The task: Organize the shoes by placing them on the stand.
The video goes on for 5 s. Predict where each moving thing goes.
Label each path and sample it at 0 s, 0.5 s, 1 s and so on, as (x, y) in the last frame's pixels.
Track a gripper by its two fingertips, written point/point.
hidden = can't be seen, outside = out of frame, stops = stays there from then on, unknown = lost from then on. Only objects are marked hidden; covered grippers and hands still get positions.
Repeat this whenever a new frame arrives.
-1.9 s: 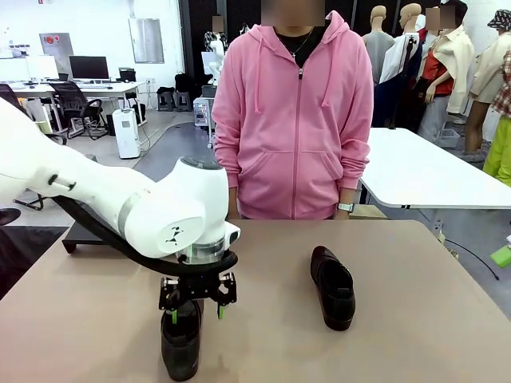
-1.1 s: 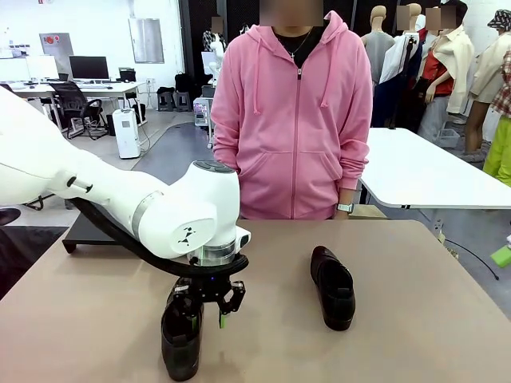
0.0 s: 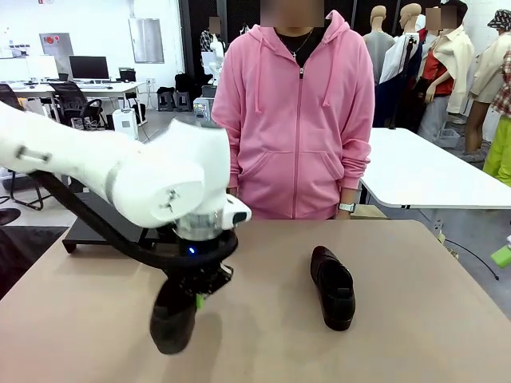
black leather shoe: (180, 298) (90, 270) (23, 243) (44, 223) (64, 203) (83, 190) (93, 201) (97, 206) stops
robot's left gripper: (198, 302)/(196, 301) (84, 243)/(82, 243) (27, 251)/(25, 251) (29, 233)/(27, 233) (76, 189)/(75, 189) (93, 190)/(92, 190) (101, 200)/(100, 200) (111, 201)/(98, 199) (95, 186)/(60, 183) (88, 211)/(55, 227) (84, 204)/(64, 231)

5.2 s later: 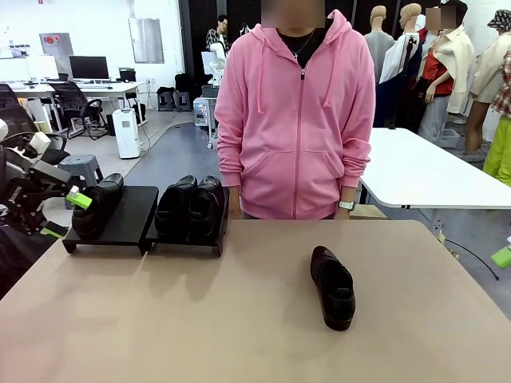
black leather shoe: (333, 287) (333, 287) (333, 287) (333, 287) (333, 287) (333, 287) (333, 287) (333, 287) (332, 287) (336, 287) (354, 278)
robot's right gripper: outside/(501, 264) outside/(501, 264) outside/(501, 264) (423, 284)/(375, 279) (357, 259)/(313, 274) (351, 265)/(307, 275) (332, 280)/(294, 281) (332, 287)/(296, 287) (324, 292)/(304, 292) (322, 292)/(320, 292) (341, 282)/(339, 281)

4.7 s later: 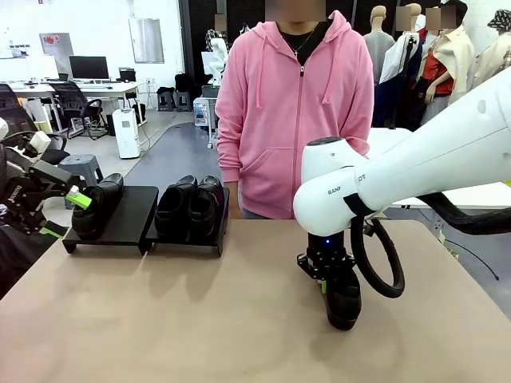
black leather shoe: (339, 286) (370, 280) (405, 296) (355, 281) (250, 283) (211, 327) (207, 327) (202, 331) stops
robot's right gripper: (327, 291)/(326, 291) (357, 282)/(355, 282) (393, 312)/(390, 312) (362, 286)/(360, 287) (215, 288)/(213, 288) (191, 342)/(189, 342) (190, 326)/(187, 326) (203, 320)/(180, 320) (227, 280)/(180, 271) (374, 231)/(336, 205) (476, 273)/(447, 237)

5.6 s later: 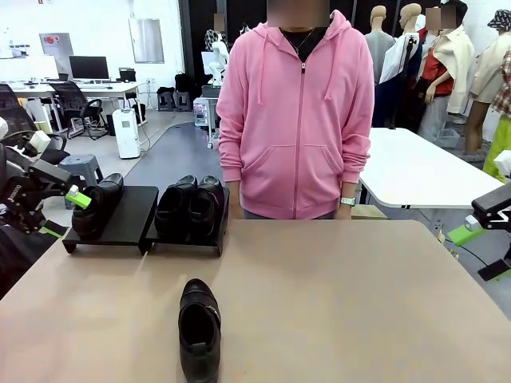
black leather shoe: (200, 332) (200, 332) (200, 332) (200, 332) (200, 332) (200, 332) (200, 332) (200, 332) (199, 332) (190, 311) (178, 286)
robot's left gripper: (87, 205)/(66, 231) (87, 205)/(66, 231) (87, 205)/(66, 231) (96, 203)/(72, 228) (170, 270)/(127, 279) (176, 285)/(131, 291) (184, 324)/(140, 325) (191, 333)/(148, 335) (186, 337)/(159, 339) (176, 348)/(172, 348) (169, 323)/(167, 323)

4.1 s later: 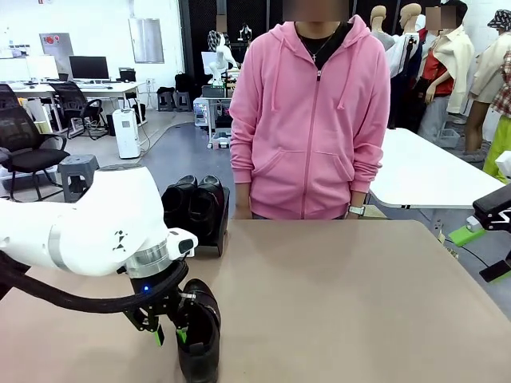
black leather shoe: (199, 332) (187, 306) (176, 280) (135, 245) (86, 207) (80, 191) (102, 189) (120, 190) (124, 200) (127, 207) (128, 208)
robot's left gripper: (184, 339)/(162, 340) (174, 347)/(173, 348) (163, 309)/(161, 308) (72, 213)/(70, 213) (34, 213)/(32, 214) (52, 212)/(50, 212) (93, 206)/(92, 206) (102, 196)/(101, 196) (110, 200)/(109, 200) (114, 200)/(102, 200) (121, 194)/(96, 195)

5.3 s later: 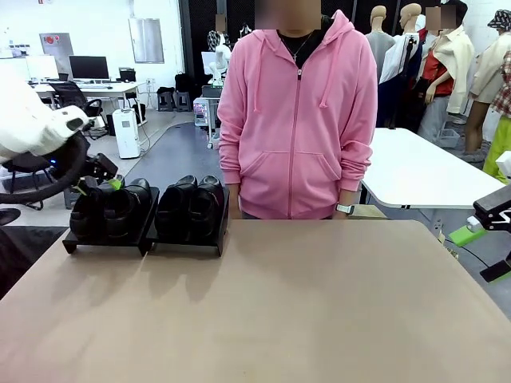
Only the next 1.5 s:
robot's left gripper: (117, 187)/(89, 190) (75, 191)/(48, 212) (69, 194)/(47, 221) (73, 191)/(50, 217)

